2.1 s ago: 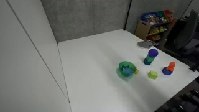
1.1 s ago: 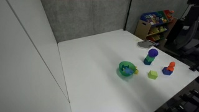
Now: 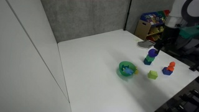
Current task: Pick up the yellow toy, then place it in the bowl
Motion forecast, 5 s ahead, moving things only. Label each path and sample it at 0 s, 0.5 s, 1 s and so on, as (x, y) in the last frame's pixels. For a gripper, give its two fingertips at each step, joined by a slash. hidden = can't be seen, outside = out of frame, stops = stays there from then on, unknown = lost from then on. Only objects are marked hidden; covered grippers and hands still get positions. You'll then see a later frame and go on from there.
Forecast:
light blue toy: (128, 71) (128, 71) (128, 71) (128, 71) (128, 71) (128, 71) (128, 71) (128, 71) (127, 72) (125, 74) (125, 74)
gripper: (166, 51)/(157, 54) (160, 56)/(150, 58) (155, 57)/(145, 59) (152, 57)/(142, 59) (149, 59)/(140, 61) (149, 59)/(139, 60) (146, 62)/(137, 63) (143, 64)/(134, 64) (141, 66)/(132, 66) (139, 69)/(130, 68) (139, 69)/(131, 68)

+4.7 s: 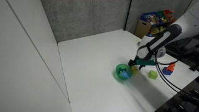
yellow toy: (135, 70) (135, 70) (135, 70) (134, 68) (134, 68) (134, 68) (134, 69) (135, 68) (132, 65) (131, 63) (129, 61)
gripper: (139, 69)/(130, 69) (140, 69)/(131, 68) (137, 69)/(133, 68) (135, 66)/(135, 66) (133, 62)/(132, 62) (138, 65)/(131, 65) (140, 69)/(132, 69) (137, 70)/(133, 70) (135, 65)/(132, 65) (132, 59)/(129, 59) (133, 63)/(130, 63)

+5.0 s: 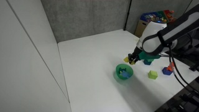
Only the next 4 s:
yellow toy: (129, 61) (129, 68) (129, 71) stops
gripper: (133, 63)/(130, 63) (134, 69)/(129, 69) (138, 66)/(129, 67) (146, 56)/(136, 58) (156, 44)/(146, 46) (169, 34)/(159, 37) (183, 25)/(173, 27) (197, 18)/(187, 20) unknown

